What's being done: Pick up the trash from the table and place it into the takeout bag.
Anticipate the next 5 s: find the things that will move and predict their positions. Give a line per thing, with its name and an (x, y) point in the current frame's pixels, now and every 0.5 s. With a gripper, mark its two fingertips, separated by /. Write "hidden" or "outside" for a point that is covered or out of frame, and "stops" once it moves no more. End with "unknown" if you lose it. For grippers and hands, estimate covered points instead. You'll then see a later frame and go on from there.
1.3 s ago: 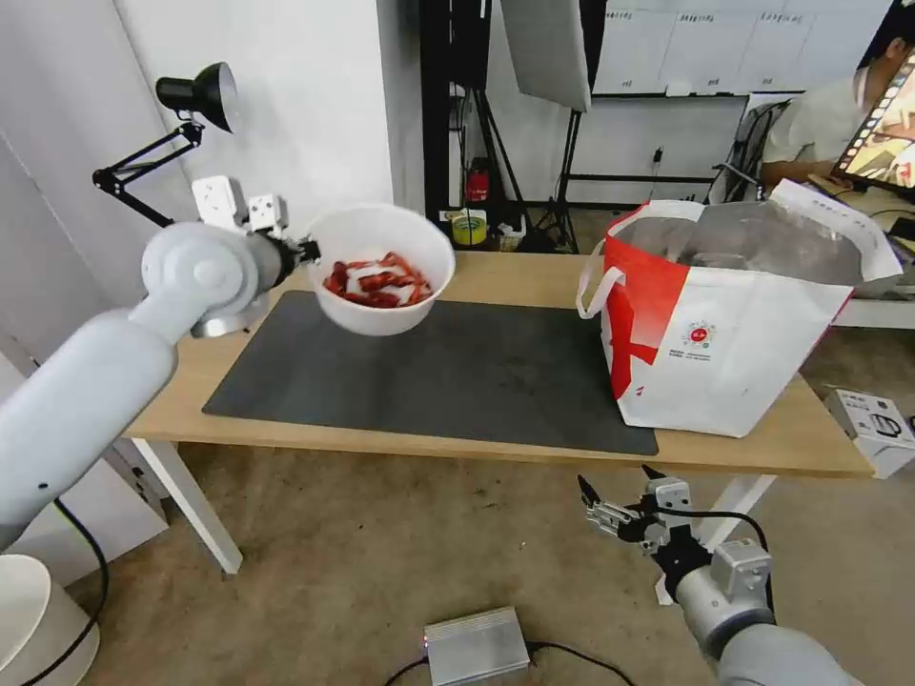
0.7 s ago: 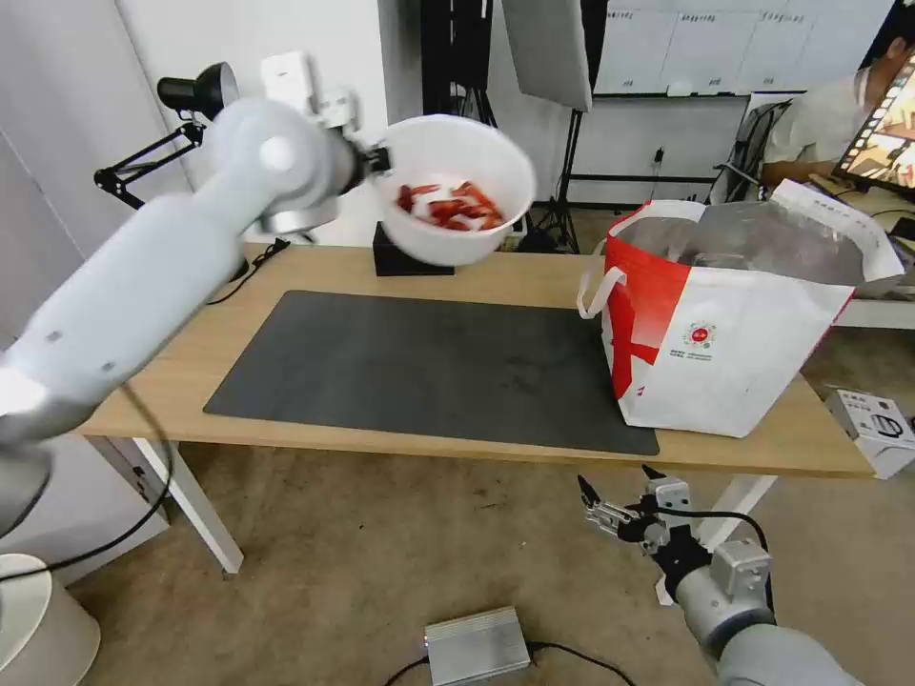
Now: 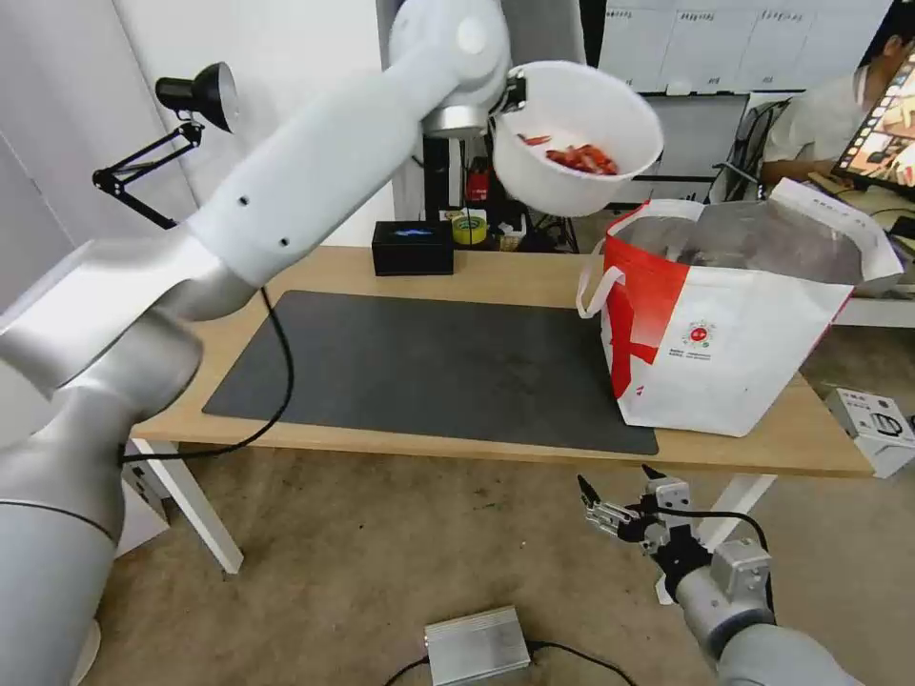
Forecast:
white plastic bowl with red food scraps: (578, 139) (620, 159) (663, 180) (672, 195) (674, 203) (676, 199) (676, 191) (675, 208) (674, 220) (655, 232) (656, 244)
robot's left gripper: (496, 108)/(496, 108) (606, 99)/(606, 99) (602, 141)/(602, 141) (621, 146)/(621, 146) (616, 164)/(617, 164) (618, 167)/(618, 167) (621, 146)/(621, 146) (624, 164)/(624, 164) (634, 173)/(634, 173) (622, 165)/(646, 173) (606, 155)/(666, 174)

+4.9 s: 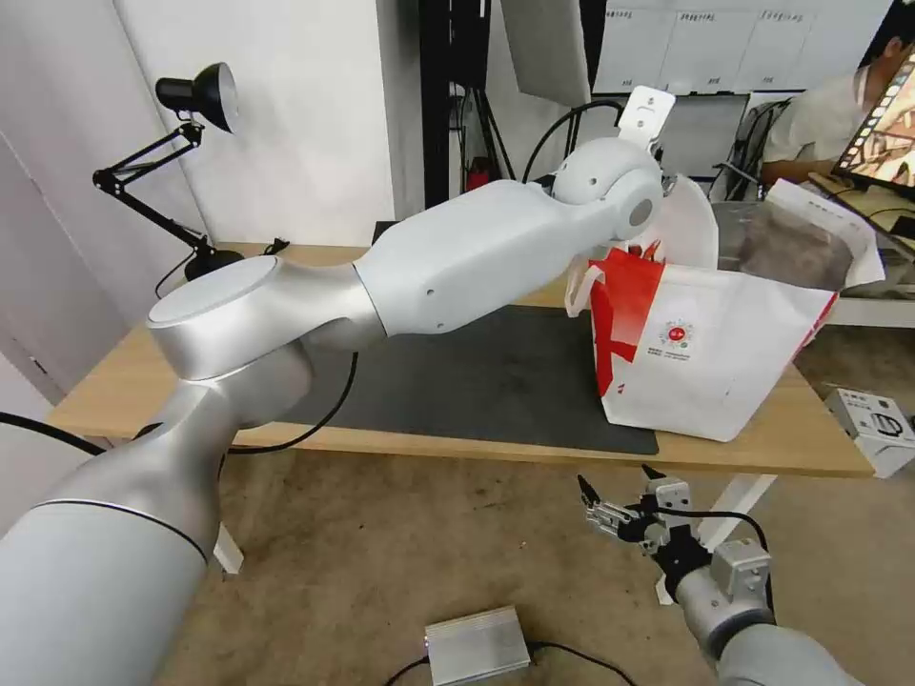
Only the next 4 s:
robot's left gripper: (609, 159)/(663, 176) (602, 151)/(673, 168) (509, 152)/(579, 165) (401, 207)/(469, 215) (301, 301)/(368, 303) (280, 354)/(349, 352) (264, 416)/(332, 409) (262, 451)/(329, 443) (262, 451)/(329, 443)

